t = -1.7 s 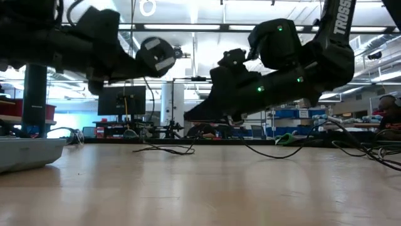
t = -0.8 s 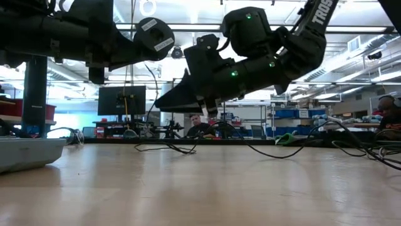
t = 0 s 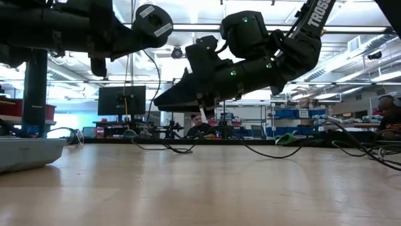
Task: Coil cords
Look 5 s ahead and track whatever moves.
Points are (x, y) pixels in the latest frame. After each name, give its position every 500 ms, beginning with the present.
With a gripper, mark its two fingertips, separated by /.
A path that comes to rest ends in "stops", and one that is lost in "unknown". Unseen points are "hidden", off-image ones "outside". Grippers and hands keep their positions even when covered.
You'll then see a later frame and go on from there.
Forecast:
black spool with white labels: (154, 27) (157, 27) (158, 28) (160, 29) (161, 31) (161, 34) (161, 37) (161, 42) (159, 65) (160, 74) (159, 81)
thin black cord: (210, 129) (207, 131) (206, 131) (205, 131) (204, 130) (204, 129) (204, 128) (209, 128) (228, 129) (224, 128) (224, 127)
robot's left gripper: (152, 43)/(152, 43) (155, 43)/(155, 43) (155, 46)/(155, 46) (158, 45)/(158, 45) (158, 47)/(158, 47) (157, 48)/(157, 48) (157, 52)/(157, 52) (157, 55)/(157, 55) (152, 81)/(152, 81) (155, 86)/(155, 86) (153, 98)/(153, 98)
robot's right gripper: (156, 102)/(159, 107) (153, 115)/(156, 119) (148, 112)/(152, 117) (135, 113)/(137, 114) (136, 121)/(137, 122) (136, 121)/(138, 123) (141, 117)/(142, 119) (148, 134)/(148, 135) (193, 111)/(193, 111) (204, 99)/(204, 99) (191, 77)/(191, 77)

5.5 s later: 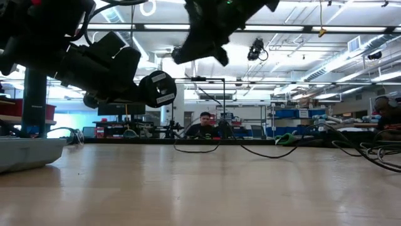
black spool with white labels: (158, 89) (161, 85) (163, 82) (162, 84) (162, 83) (161, 83) (165, 65) (166, 59) (166, 60) (165, 66) (164, 71)
thin black cord: (224, 126) (223, 128) (225, 132) (227, 131) (226, 132) (224, 133) (223, 133) (222, 140) (224, 145) (233, 148) (238, 149)
robot's left gripper: (151, 100)/(151, 100) (155, 96)/(155, 96) (157, 94)/(157, 94) (155, 96)/(155, 96) (154, 95)/(154, 95) (155, 94)/(155, 94) (161, 76)/(161, 76) (162, 70)/(162, 70) (162, 71)/(162, 71) (160, 78)/(160, 78) (158, 85)/(158, 85)
robot's right gripper: (176, 63)/(176, 63) (154, 90)/(154, 90) (169, 116)/(170, 116) (177, 118)/(178, 118) (197, 100)/(198, 101) (220, 92)/(220, 93) (213, 95)/(214, 96) (179, 124)/(183, 125) (179, 135)/(180, 135) (199, 110)/(199, 110) (194, 60)/(194, 60)

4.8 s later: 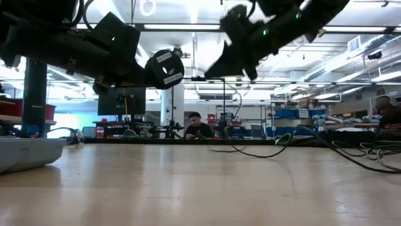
robot's right gripper: (206, 75)/(206, 75) (167, 57)/(167, 57) (156, 95)/(157, 96) (172, 118)/(172, 118) (189, 135)/(190, 135) (205, 116)/(206, 118) (206, 121)/(208, 122) (209, 128)/(210, 128) (210, 129)/(210, 130) (213, 134)/(213, 135) (206, 120)/(206, 122)

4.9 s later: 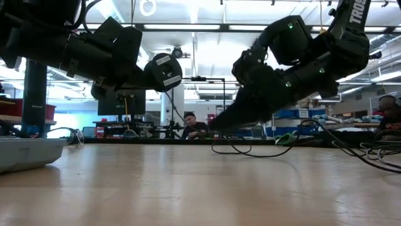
thin black cord: (242, 153) (244, 154) (242, 154) (244, 154) (245, 154) (243, 153) (238, 151) (227, 155) (228, 156) (236, 156) (243, 156)
robot's right gripper: (209, 126)/(209, 127) (217, 141)/(217, 142) (210, 124)/(210, 126) (215, 138)/(216, 139) (215, 138)/(215, 139) (213, 134)/(213, 134) (196, 76)/(196, 76) (163, 40)/(163, 40) (153, 88)/(153, 88) (174, 117)/(175, 117) (183, 107)/(184, 108)

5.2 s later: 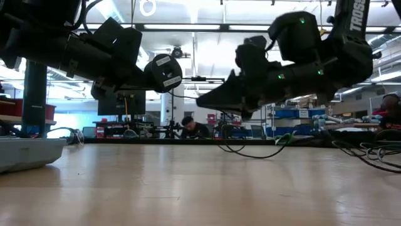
robot's right gripper: (198, 102)/(198, 103) (198, 104)/(200, 109) (197, 117)/(198, 115) (198, 123)/(200, 120) (224, 96)/(225, 99) (194, 103)/(195, 104) (199, 121)/(199, 120) (202, 122)/(201, 119) (201, 120)/(200, 117) (201, 122)/(199, 117) (203, 123)/(203, 122)

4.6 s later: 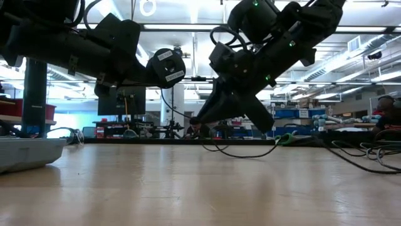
black spool with white labels: (166, 68) (166, 70) (166, 71) (166, 73) (164, 74) (161, 74) (158, 73) stops
thin black cord: (242, 157) (236, 157) (230, 156) (223, 156) (211, 152) (204, 150) (203, 149) (202, 148) stops
robot's left gripper: (161, 81)/(161, 81) (161, 80)/(161, 80) (160, 85)/(160, 85) (160, 86)/(160, 86) (158, 88)/(158, 88) (158, 87)/(158, 87) (152, 85)/(152, 85) stops
robot's right gripper: (201, 121)/(199, 117) (204, 123)/(204, 122) (211, 91)/(211, 91) (197, 47)/(197, 47) (151, 55)/(151, 55) (157, 109)/(157, 109) (178, 96)/(178, 97) (193, 110)/(194, 112) (171, 96)/(174, 105) (169, 93)/(171, 102) (153, 107)/(156, 113)

